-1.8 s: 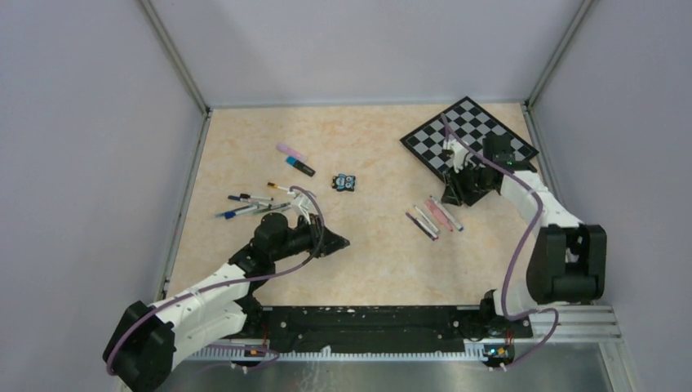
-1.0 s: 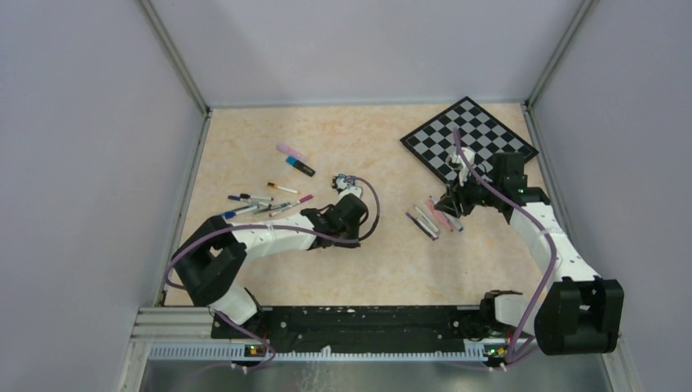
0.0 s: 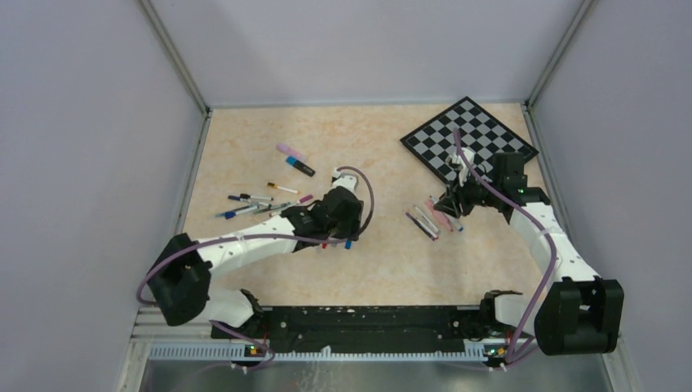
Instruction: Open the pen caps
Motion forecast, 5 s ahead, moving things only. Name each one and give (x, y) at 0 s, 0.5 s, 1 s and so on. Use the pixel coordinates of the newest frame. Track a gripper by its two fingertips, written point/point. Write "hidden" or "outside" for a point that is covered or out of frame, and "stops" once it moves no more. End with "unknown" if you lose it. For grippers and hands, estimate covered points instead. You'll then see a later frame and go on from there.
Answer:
black highlighter body with blue tip: (303, 167) (303, 167) (303, 167) (303, 167) (301, 168) (298, 170) (299, 175) (343, 202) (379, 207) (394, 204) (400, 204)
light blue highlighter cap: (291, 160) hidden hidden hidden hidden hidden (296, 158) (343, 183) (378, 188) (389, 185) (392, 187)
robot's left gripper: (341, 225)/(358, 229) (300, 183)/(327, 179) (294, 165)/(317, 153) (297, 170)/(311, 164) (295, 172)/(307, 166) (296, 170)/(300, 169) (290, 174)/(295, 172) (341, 205)/(343, 205) (381, 209)/(383, 209) (396, 202)/(400, 201) (401, 205)/(405, 204)
robot's right gripper: (434, 206)/(439, 199) (434, 206)/(438, 199) (433, 206)/(438, 199) (433, 205)/(438, 198) (434, 205)/(438, 198) (434, 205)/(438, 198) (433, 205)/(438, 198) (422, 225)/(426, 211) (411, 229)/(412, 215) (402, 222)/(406, 211) (399, 218)/(402, 212)

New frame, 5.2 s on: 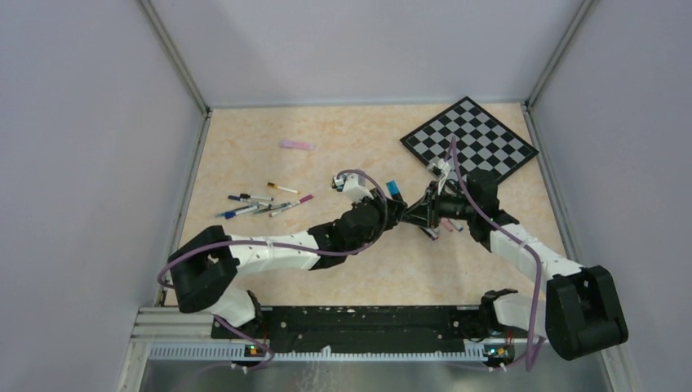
black highlighter body with blue tip: (401, 205) (399, 212) (398, 224) (398, 231) (398, 232) (401, 234) (404, 237) (401, 234) (422, 220) (440, 213) (454, 207)
light blue highlighter cap: (393, 187) (388, 196) (385, 210) (384, 218) (384, 219) (388, 220) (382, 210) (338, 166) (328, 177) (333, 205) (336, 229)
robot's left gripper: (400, 206)/(405, 204) (379, 205)/(403, 205) (359, 198)/(375, 213) (383, 216)/(390, 229) (391, 219)/(392, 221) (396, 221)/(397, 222) (399, 221)/(400, 222) (329, 148)/(330, 149) (339, 189)/(340, 190) (343, 225)/(344, 225) (341, 229)/(342, 229)
robot's right gripper: (399, 216)/(400, 215) (399, 221)/(399, 220) (400, 234)/(400, 233) (400, 239)/(400, 238) (399, 242)/(399, 241) (400, 244)/(397, 234) (397, 237)/(397, 236) (389, 247)/(388, 246) (425, 214)/(426, 213) (453, 205)/(454, 204) (450, 209)/(454, 206)

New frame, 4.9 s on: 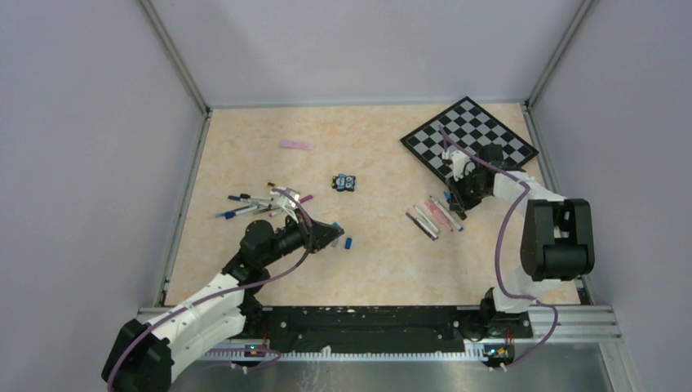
light blue highlighter cap: (336, 228) (337, 230) (338, 232) hidden hidden hidden (364, 240) stops
robot's left gripper: (341, 229)/(342, 229) (342, 230)/(342, 230) (344, 234)/(344, 234) (356, 235)/(358, 235) (361, 239)/(365, 240) (356, 239)/(364, 241) (345, 213)/(367, 218) (305, 174)/(329, 164) (302, 154)/(315, 144) (297, 156)/(309, 145) (295, 152)/(305, 140)
robot's right gripper: (451, 208)/(454, 206) (445, 212)/(450, 209) (438, 206)/(442, 203) (434, 202)/(437, 198) stops

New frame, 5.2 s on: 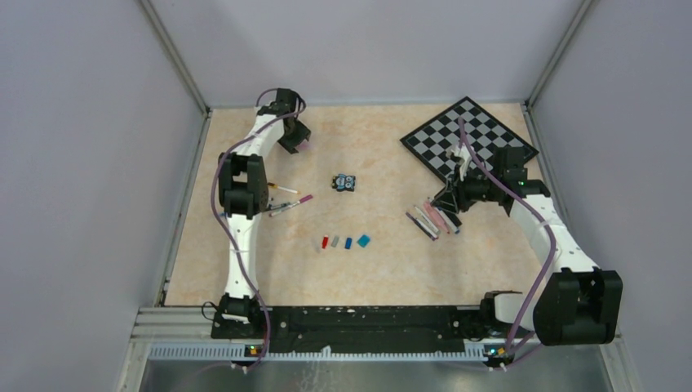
lilac highlighter body: (299, 145) (299, 145) (295, 148) (286, 156) (282, 155) (285, 155) (305, 169) (353, 197) (388, 206) (400, 205) (404, 208)
lilac highlighter cap: hidden hidden hidden hidden hidden hidden (305, 152) (352, 176) (385, 184) (396, 185) (396, 187)
robot's left gripper: (297, 151)/(305, 142) (297, 151)/(303, 144) (295, 153)/(300, 149) (279, 162)/(290, 158) (276, 158)/(289, 156) (282, 155)/(286, 155) (300, 161)/(304, 159) (359, 208)/(361, 209) (388, 205)/(391, 205) (399, 203)/(403, 203) (404, 203)/(407, 203)
robot's right gripper: (431, 203)/(434, 198) (431, 203)/(434, 198) (431, 203)/(434, 198) (430, 203)/(433, 198) (430, 203)/(433, 198) (430, 203)/(433, 198) (428, 208)/(430, 202) (420, 238)/(420, 221) (406, 232)/(408, 218) (400, 225)/(404, 214) (402, 214)/(402, 213)

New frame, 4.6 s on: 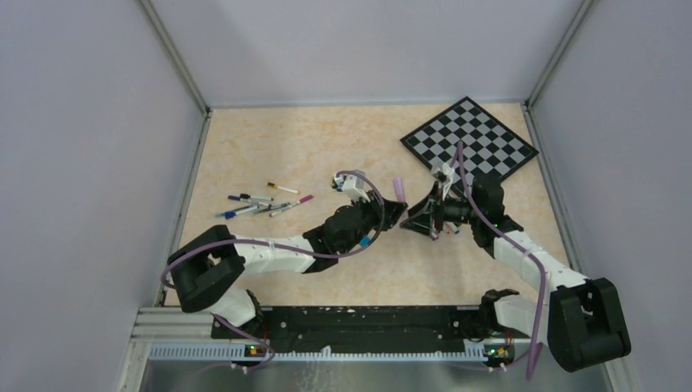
lilac highlighter body: (402, 206) (405, 208) (402, 222) (401, 232) (400, 235) (398, 235) (398, 236) (401, 239) (403, 242) (411, 233) (447, 211)
lilac highlighter cap: (398, 185) (395, 188) (390, 206) (388, 218) (387, 221) (385, 221) (386, 222) (390, 223) (377, 203) (346, 175) (349, 214)
robot's left gripper: (402, 204)/(405, 204) (403, 204)/(409, 204) (363, 202)/(384, 216) (370, 208)/(382, 227) (381, 218)/(386, 235) (388, 217)/(391, 231) (392, 220)/(393, 223) (399, 226)/(399, 228) (396, 221)/(397, 224) (347, 157)/(349, 160) (354, 216)/(355, 218)
robot's right gripper: (399, 223)/(403, 214) (402, 215)/(402, 214) (402, 229)/(402, 228) (403, 244)/(402, 243) (401, 246)/(400, 245) (400, 246)/(399, 245) (399, 247)/(399, 246) (399, 246)/(396, 238) (395, 242)/(395, 241) (394, 247)/(394, 246) (442, 209)/(442, 209)

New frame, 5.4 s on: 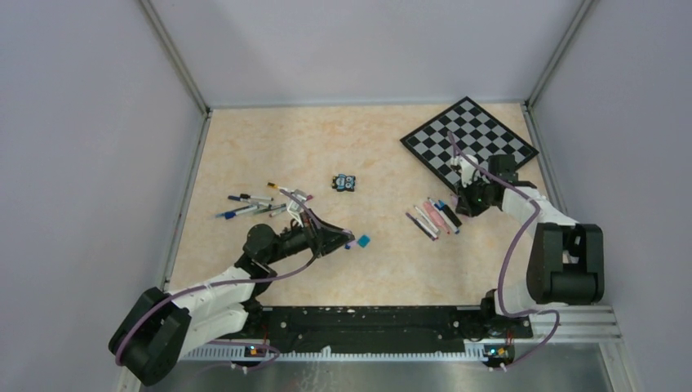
lilac highlighter cap: (347, 234) (350, 238) (353, 242) hidden hidden hidden (375, 238) stops
robot's left gripper: (353, 233)/(354, 235) (352, 235)/(353, 237) (355, 240)/(356, 241) (380, 243)/(382, 245) (385, 243)/(388, 244) (376, 236)/(381, 238) (373, 228)/(381, 232) (340, 217)/(359, 223) (301, 204)/(328, 202) (291, 194)/(315, 181) (285, 194)/(298, 185)
robot's right gripper: (459, 209)/(460, 208) (456, 210)/(461, 207) (445, 209)/(449, 205) (440, 205)/(444, 201) stops

